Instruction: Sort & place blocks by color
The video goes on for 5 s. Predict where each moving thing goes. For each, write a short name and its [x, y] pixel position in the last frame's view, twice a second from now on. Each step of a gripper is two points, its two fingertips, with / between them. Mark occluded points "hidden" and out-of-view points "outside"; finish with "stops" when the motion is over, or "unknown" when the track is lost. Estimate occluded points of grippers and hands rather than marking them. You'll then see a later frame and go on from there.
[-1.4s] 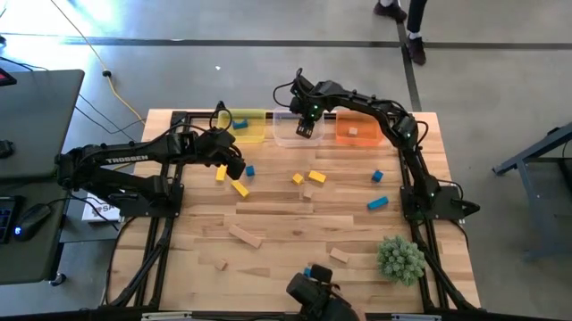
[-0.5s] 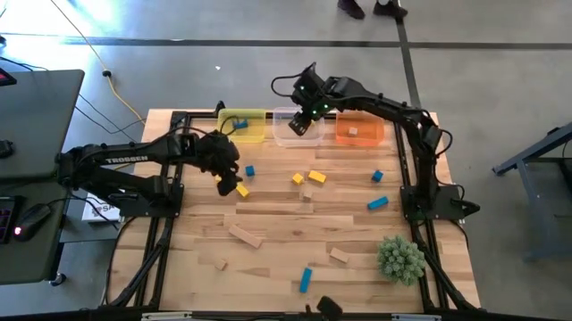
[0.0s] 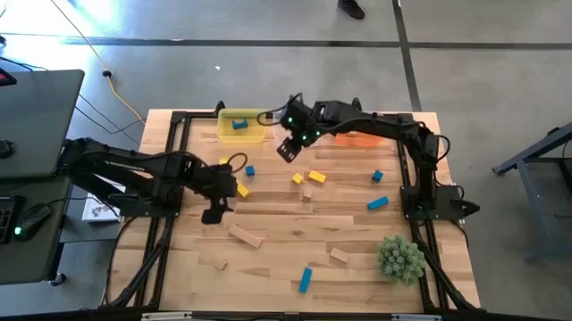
long wooden block: [245, 236] [245, 236] [245, 236] [245, 236] [244, 234] [247, 220] [254, 196] [257, 177] [260, 159] [265, 144] [266, 137]
robot's left gripper: [237, 197]/[233, 211] [236, 213]/[232, 227] [238, 222]/[233, 235] [237, 223]/[233, 235] [236, 227]/[234, 233] [240, 212]/[238, 218] [243, 184]/[243, 190] [252, 167]/[253, 173] [254, 153]/[255, 159] [258, 142]/[260, 148] [257, 137]/[259, 142]
robot's right gripper: [286, 149]/[291, 143] [283, 160]/[288, 154] [283, 160]/[288, 154] [283, 161]/[288, 154] [283, 161]/[289, 155] [282, 160]/[288, 155] [272, 167]/[277, 162] [270, 154]/[276, 149] [271, 148]/[278, 143] [272, 144]/[279, 139] [272, 137]/[274, 136]

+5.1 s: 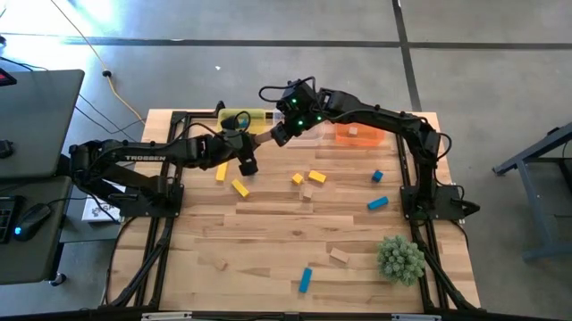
long wooden block: [266, 136] [292, 127] [318, 118] [343, 109] [359, 111] [358, 124] [353, 126] stops
robot's left gripper: [257, 136]/[259, 142] [256, 127]/[264, 140] [249, 118]/[258, 129] [243, 111]/[253, 122] [241, 110]/[252, 120] [241, 110]/[252, 120] [241, 110]/[252, 120] [241, 110]/[252, 120] [242, 109]/[252, 120] [249, 117]/[258, 129] [255, 137]/[261, 150]
robot's right gripper: [273, 137]/[274, 136] [288, 130]/[289, 128] [318, 124]/[319, 122] [345, 105]/[346, 103] [361, 109]/[363, 108] [360, 125]/[362, 125] [362, 126]/[365, 126] [361, 126]/[366, 126] [356, 147]/[362, 146] [356, 174]/[361, 171] [364, 190]/[369, 182]

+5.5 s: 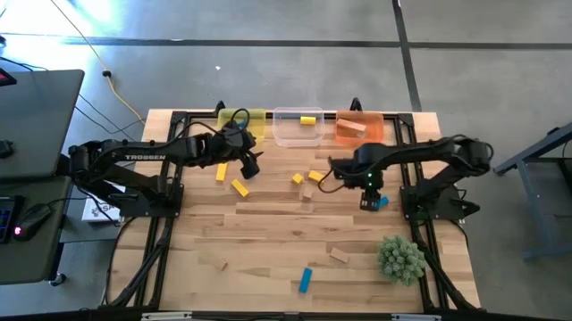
long blue block: [377, 203] [377, 203] [377, 203] [377, 203] [379, 205] [379, 206] [362, 197] [333, 182] [304, 168] [297, 164] [290, 162]
robot's left gripper: [256, 139]/[262, 152] [255, 138]/[262, 151] [254, 137]/[262, 150] [254, 136]/[261, 149] [254, 136]/[261, 149] [254, 136]/[261, 148] [254, 136]/[261, 149] [262, 151]/[267, 163] [272, 165]/[273, 176] [278, 164]/[277, 174] [280, 160]/[273, 168]
robot's right gripper: [373, 200]/[375, 191] [376, 205]/[377, 195] [376, 210]/[376, 200] [373, 210]/[373, 200] [374, 211]/[375, 202] [374, 209]/[374, 205] [358, 207]/[359, 203] [327, 193]/[329, 189] [301, 170]/[303, 166] [291, 163]/[291, 159] [291, 159]/[289, 155]

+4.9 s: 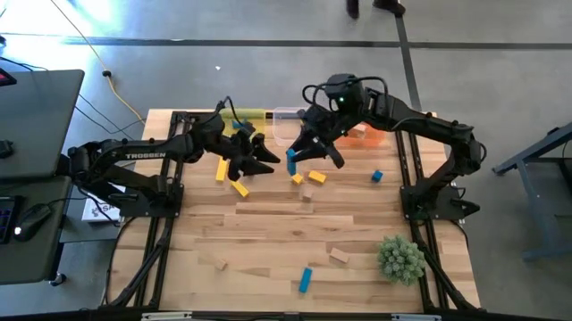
long blue block: [291, 161] [284, 162] [279, 158] [274, 153] [271, 151] [271, 153] [272, 148] [266, 134] [257, 117] [248, 113] [244, 115]
robot's left gripper: [280, 161]/[274, 170] [279, 157]/[270, 165] [277, 155]/[268, 161] [277, 154]/[269, 160] [277, 153]/[270, 159] [275, 155]/[272, 158] [275, 154]/[273, 155] [276, 139]/[276, 140] [261, 119]/[262, 120] [247, 118]/[248, 118] [239, 115]/[243, 117]
robot's right gripper: [292, 160]/[289, 156] [287, 160]/[284, 156] [279, 156]/[277, 151] [276, 148]/[274, 143] [271, 149]/[270, 144] [274, 152]/[273, 147] [274, 152]/[272, 144] [280, 126]/[279, 117] [293, 120]/[293, 112] [296, 112]/[297, 104] [300, 103]/[305, 97]

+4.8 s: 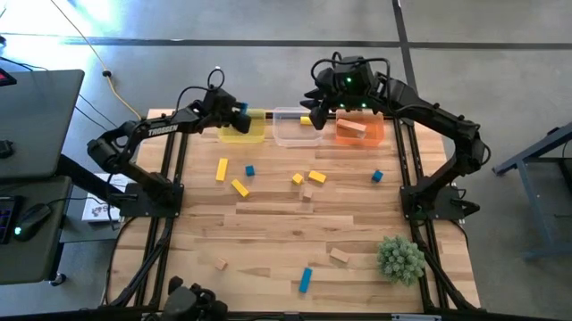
long blue block: [242, 112] [247, 120] [253, 127] stops
yellow block: [317, 177] [317, 177] [317, 177] [317, 177] [317, 177] [317, 177] [317, 177] [317, 176] [317, 175] [316, 174] [310, 160]
robot's left gripper: [242, 116]/[243, 117] [239, 115]/[244, 118] [246, 113]/[250, 116] [250, 120]/[253, 124] [254, 128]/[257, 133] [254, 128]/[257, 133] [253, 125]/[256, 130] stops
robot's right gripper: [300, 103]/[304, 97] [304, 116]/[309, 111] [310, 142]/[318, 136] [316, 166]/[323, 160] [313, 174]/[318, 167] [317, 179]/[322, 171] [318, 180]/[321, 172] [317, 182]/[321, 174] [317, 179]/[320, 173] [318, 178]/[320, 174] [309, 163]/[312, 159]

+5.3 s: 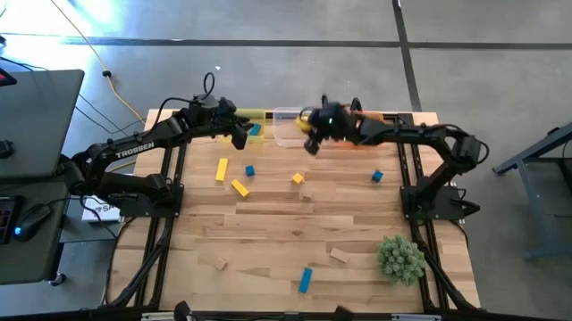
yellow block: [303, 125] [299, 115] [295, 129] [294, 134] [294, 134] [294, 134] hidden [294, 134] stops
robot's left gripper: [249, 120]/[253, 124] [247, 123]/[251, 128] [245, 125]/[249, 129] [245, 125]/[250, 129] [239, 122]/[245, 127] [233, 151]/[240, 156] [230, 189]/[237, 194] [220, 221]/[229, 225] [212, 244]/[222, 249] [216, 259]/[226, 263] [214, 257]/[224, 262]
robot's right gripper: [303, 128]/[306, 124] [297, 123]/[300, 120] [295, 130]/[298, 126] [294, 126]/[299, 120] [285, 122]/[291, 115] [285, 127]/[291, 120] [291, 137]/[296, 128] stops

